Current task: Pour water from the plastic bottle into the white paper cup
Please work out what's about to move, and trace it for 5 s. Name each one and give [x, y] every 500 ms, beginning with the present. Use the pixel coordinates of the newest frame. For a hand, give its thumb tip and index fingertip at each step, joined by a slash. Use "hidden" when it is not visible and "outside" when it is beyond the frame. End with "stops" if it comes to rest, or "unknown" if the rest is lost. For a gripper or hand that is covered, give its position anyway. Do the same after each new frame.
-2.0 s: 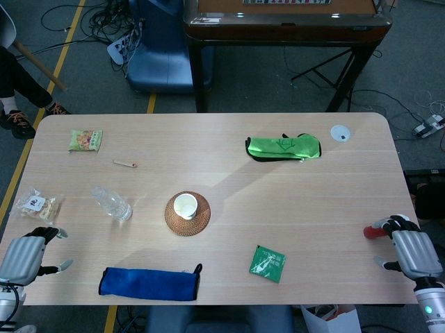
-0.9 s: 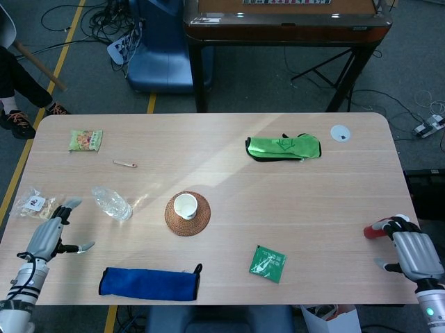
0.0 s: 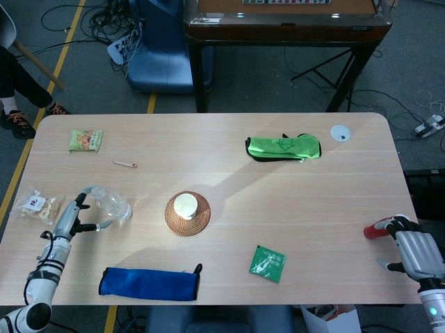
clear plastic bottle: [113, 205] [113, 205] [113, 205] [118, 204] [118, 201] [117, 203] [118, 208] [118, 202] [128, 200] [133, 203] [139, 204]
left robot hand: [113, 221]/[96, 186] [118, 214]/[99, 182] [126, 210]/[106, 178] [133, 210]/[115, 178] [133, 210]/[118, 181] [133, 208]/[124, 191] [133, 205]/[122, 195] [137, 203]/[125, 190] [144, 209]/[135, 191] [145, 216]/[142, 194] [148, 217]/[151, 194]
right robot hand: [378, 259]/[375, 228] [378, 259]/[376, 227] [379, 259]/[377, 227] [380, 258]/[378, 226] [381, 257]/[379, 226] [381, 258]/[379, 226] [382, 257]/[380, 225] [381, 259]/[379, 226] [383, 259]/[380, 226] stops

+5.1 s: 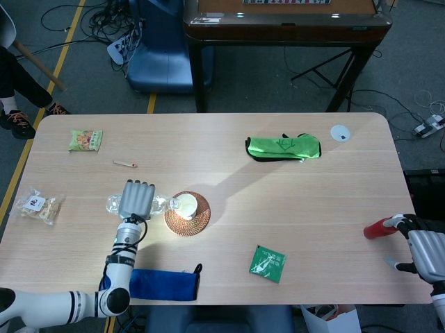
clear plastic bottle: [140, 204] [144, 204] [143, 203] [143, 201] [140, 200] [139, 201] [138, 202] [144, 205] [148, 205] [141, 200] [127, 197]
left robot hand: [149, 217]/[152, 194] [150, 216]/[157, 194] [150, 215]/[159, 195] [149, 214]/[161, 194] [147, 214]/[159, 194] [147, 214]/[158, 194] [146, 215]/[157, 194] [152, 216]/[159, 195] [157, 216]/[157, 194] [155, 209]/[146, 189] [145, 197]/[130, 183]

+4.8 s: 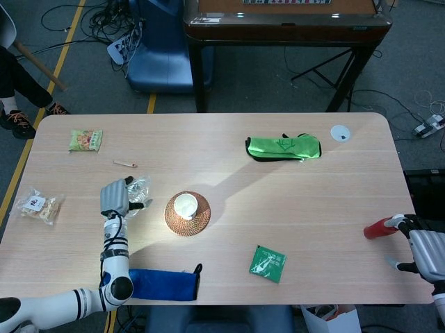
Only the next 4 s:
clear plastic bottle: [133, 196] [119, 197] [115, 200] [119, 205] [120, 207] [119, 210] stops
left robot hand: [152, 200]/[137, 185] [138, 194]/[121, 183] [133, 196]/[113, 187] [136, 203]/[119, 190] [137, 208]/[123, 182] [132, 213]/[112, 179] [119, 226]/[103, 188] [97, 242]/[87, 202] [78, 256]/[70, 236]

